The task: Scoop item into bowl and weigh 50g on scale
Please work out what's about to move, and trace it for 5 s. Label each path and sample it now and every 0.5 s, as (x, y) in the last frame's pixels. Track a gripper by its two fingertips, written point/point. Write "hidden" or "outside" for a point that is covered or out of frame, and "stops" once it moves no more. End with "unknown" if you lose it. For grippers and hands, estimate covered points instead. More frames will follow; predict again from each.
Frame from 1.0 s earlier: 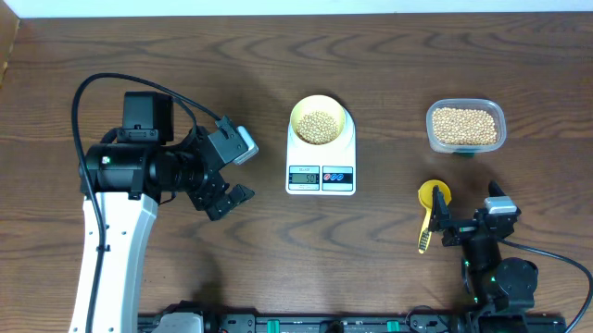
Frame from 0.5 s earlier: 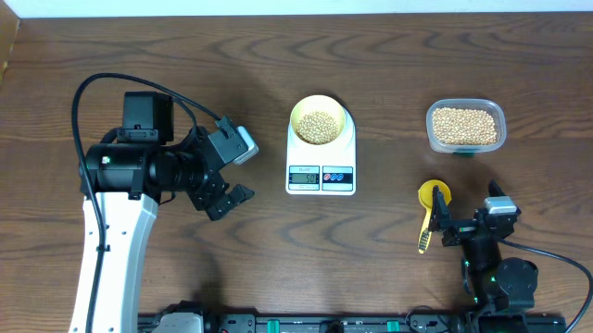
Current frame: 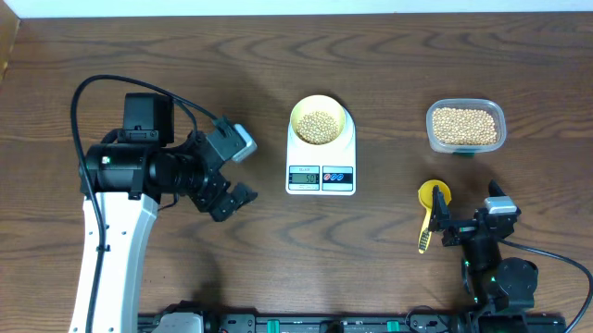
robot's left gripper: (225, 159)/(253, 195) (192, 180)/(241, 202) (160, 240)/(217, 246) (155, 238)/(213, 244) (181, 188)/(231, 197) (179, 185)/(227, 189) (166, 189)/(216, 187) stops

